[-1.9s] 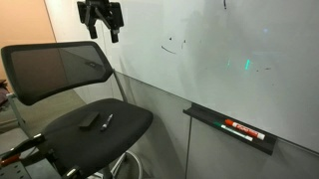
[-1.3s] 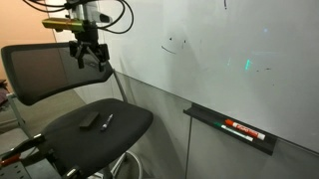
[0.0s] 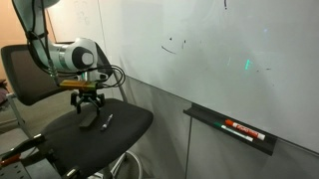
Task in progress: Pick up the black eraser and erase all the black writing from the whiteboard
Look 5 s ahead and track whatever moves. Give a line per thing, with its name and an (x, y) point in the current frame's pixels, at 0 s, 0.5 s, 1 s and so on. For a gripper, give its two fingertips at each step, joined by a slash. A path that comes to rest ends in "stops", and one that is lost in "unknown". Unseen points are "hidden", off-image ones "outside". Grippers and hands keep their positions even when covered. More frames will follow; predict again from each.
black eraser: (89, 121) (89, 121) (89, 121) (88, 121) (88, 122) (102, 102) (116, 74) (126, 47) (135, 37) (141, 45) (148, 50)
gripper: (98, 114)/(80, 113) (95, 117)/(78, 117) (93, 120)/(76, 120) (93, 122)/(82, 122) (92, 122)/(82, 122) (107, 102)/(96, 102) (124, 72)/(115, 74) (129, 44)/(121, 49) (136, 36)/(130, 42) (142, 46)/(137, 49) (150, 52)/(144, 54)

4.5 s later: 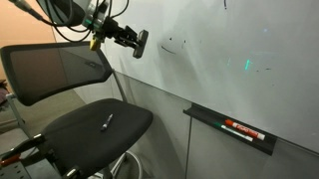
black eraser: (141, 44) (148, 50) (157, 49) (162, 50) (175, 44) (191, 36) (203, 25) (191, 14) (160, 13) (127, 29) (98, 62)
gripper: (142, 44)/(137, 48) (149, 52)/(144, 54) (158, 51)/(153, 53) (163, 52)/(158, 54) (174, 48)/(168, 51) (190, 42)/(185, 46) (210, 22)/(204, 29) (192, 14)/(185, 21) (163, 7)/(156, 15) (130, 28)/(123, 33) (105, 59)/(96, 62)

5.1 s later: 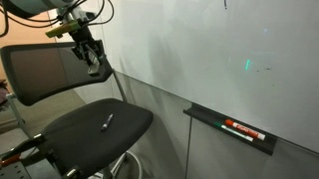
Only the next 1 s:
black eraser: (94, 66) (85, 93) (75, 119)
gripper: (102, 64)/(93, 66) (87, 97)/(76, 99) (82, 117)/(70, 119)

